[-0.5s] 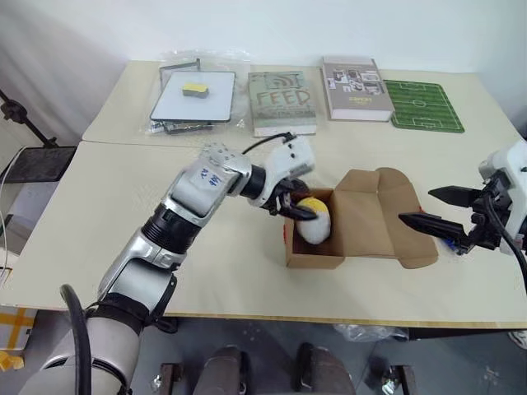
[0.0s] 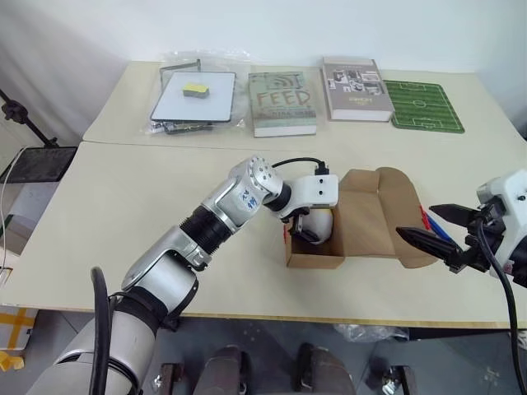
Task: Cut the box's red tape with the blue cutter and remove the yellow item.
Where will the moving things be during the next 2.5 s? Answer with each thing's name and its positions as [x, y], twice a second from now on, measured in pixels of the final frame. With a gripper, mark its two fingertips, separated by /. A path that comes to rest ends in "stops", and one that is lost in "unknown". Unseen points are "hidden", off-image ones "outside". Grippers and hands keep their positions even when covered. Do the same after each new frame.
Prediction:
brown cardboard box with red tape: [359, 221] [359, 221] [333, 227] [331, 226] [329, 226] [326, 225]
yellow and white plush toy: [315, 221] [316, 220] [340, 190] [307, 140] [223, 184] [171, 211]
left gripper: [319, 240]/[315, 210] [319, 226]/[318, 210] [346, 193]/[338, 176] [313, 141]/[302, 128] [233, 184]/[218, 172] [184, 212]/[167, 199]
right gripper: [395, 229]/[428, 207] [397, 231]/[430, 210] [395, 221]/[427, 198] [388, 206]/[416, 179] [373, 200]/[393, 169] [364, 196]/[379, 162]

